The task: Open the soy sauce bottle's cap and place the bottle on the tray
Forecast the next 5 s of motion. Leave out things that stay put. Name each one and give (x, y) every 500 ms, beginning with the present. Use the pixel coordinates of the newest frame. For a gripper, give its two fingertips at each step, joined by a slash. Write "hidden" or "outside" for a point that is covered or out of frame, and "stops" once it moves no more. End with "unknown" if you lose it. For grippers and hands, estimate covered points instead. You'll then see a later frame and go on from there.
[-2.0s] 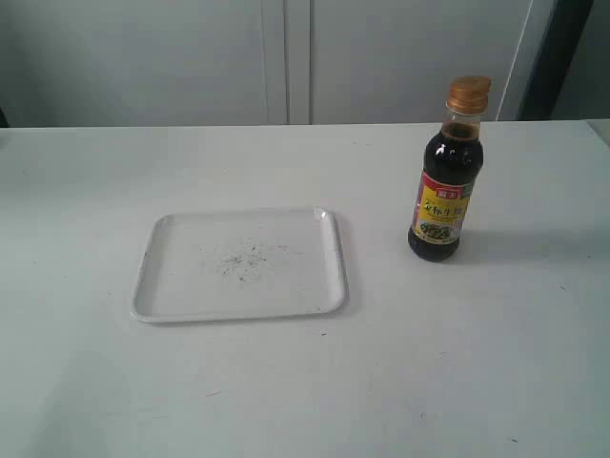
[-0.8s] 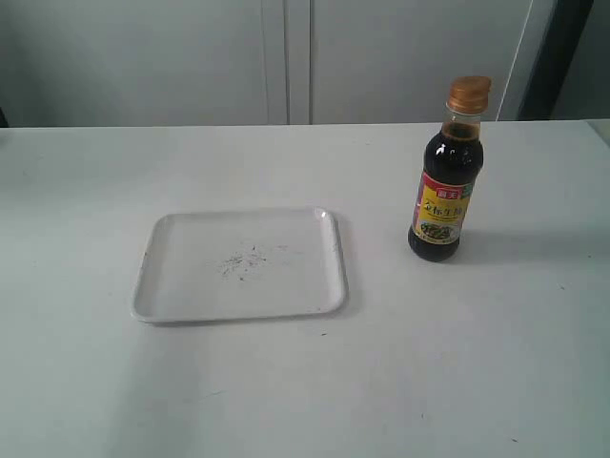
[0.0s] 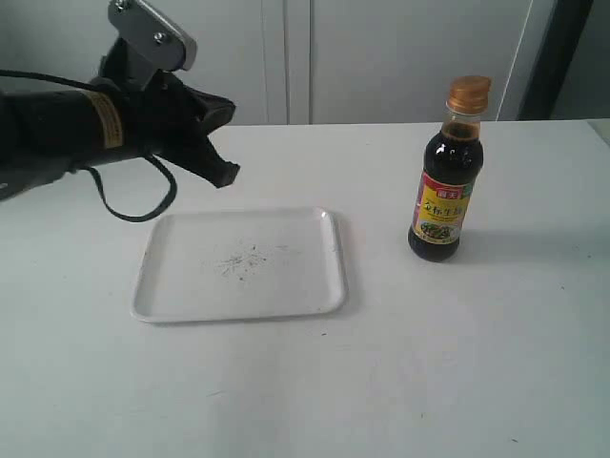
robot's left gripper: (228, 105)/(231, 107) (308, 124)/(310, 125) (338, 127)/(387, 162) (389, 120)/(436, 164) (409, 116)/(452, 156) (425, 101)/(467, 133) (444, 119)/(488, 151) (453, 139)/(500, 171) (458, 158)/(491, 182) (464, 162)/(497, 190) (465, 162)/(498, 190)
robot's right gripper: outside outside outside (593, 15)/(593, 15) (605, 13)/(605, 13) (601, 83)/(602, 83) (582, 110)/(582, 110) (582, 110)/(582, 110) (559, 117)/(559, 117) (533, 124)/(533, 124) (517, 119)/(517, 119)

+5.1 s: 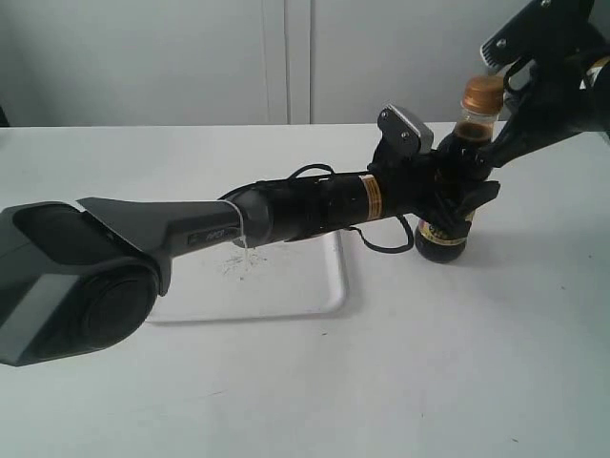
soy sauce bottle with orange flip cap: (458, 177) (458, 177) (458, 177) (457, 177) (457, 177) (457, 177) (459, 177) (454, 167) (432, 142) (397, 131) (320, 140)
robot's left gripper: (465, 162)/(498, 190) (466, 163)/(499, 191) (466, 163)/(499, 191) (466, 163)/(499, 191) (464, 163)/(498, 191) (464, 164)/(498, 191) (464, 163)/(498, 191) (475, 140)/(509, 174) (449, 126)/(482, 160) (401, 116)/(436, 154) (322, 111)/(354, 139)
robot's right gripper: (516, 112)/(516, 112) (514, 117)/(514, 117) (511, 114)/(511, 114) (503, 115)/(503, 115) (492, 91)/(492, 91) (446, 19)/(446, 19) (563, 56)/(563, 56) outside outside (586, 133)/(586, 133) (562, 136)/(563, 136)

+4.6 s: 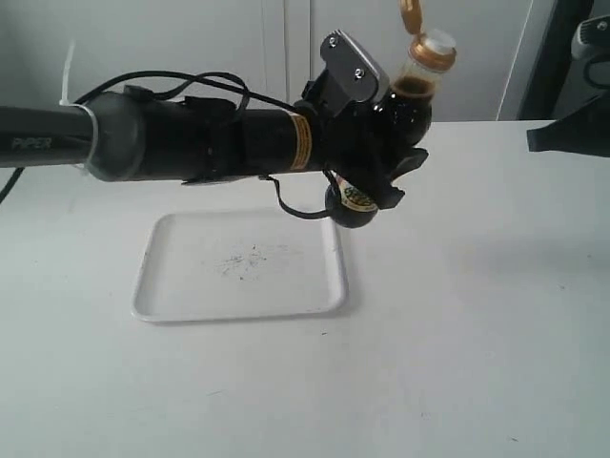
soy sauce bottle with orange flip cap: (389, 130) (303, 143) (258, 165) (240, 195) (224, 175) (220, 187) (222, 190) (224, 192) stops
robot's left gripper: (393, 115)/(429, 153) (304, 119)/(335, 146) (268, 139)/(297, 169) (257, 180)/(284, 219) (226, 144)/(263, 167) (226, 168)/(263, 187) (231, 181)/(268, 201) (221, 179)/(277, 209) (213, 156)/(272, 187) (186, 118)/(253, 149) (151, 42)/(230, 71)
robot's right gripper: (575, 133)/(575, 133) (562, 136)/(562, 136) (562, 136)/(562, 136) (562, 137)/(562, 137) (556, 156)/(556, 156) (555, 158)/(555, 158) stops

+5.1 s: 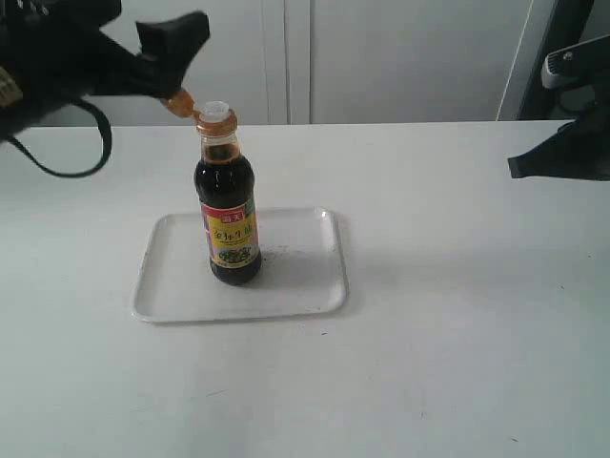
robot's left gripper: (127, 6)/(212, 27) (9, 13)/(14, 15) outside outside outside outside outside outside outside outside outside
robot's right gripper: (555, 159)/(555, 159) (512, 146)/(512, 146) (549, 201)/(550, 201) outside outside outside outside stops

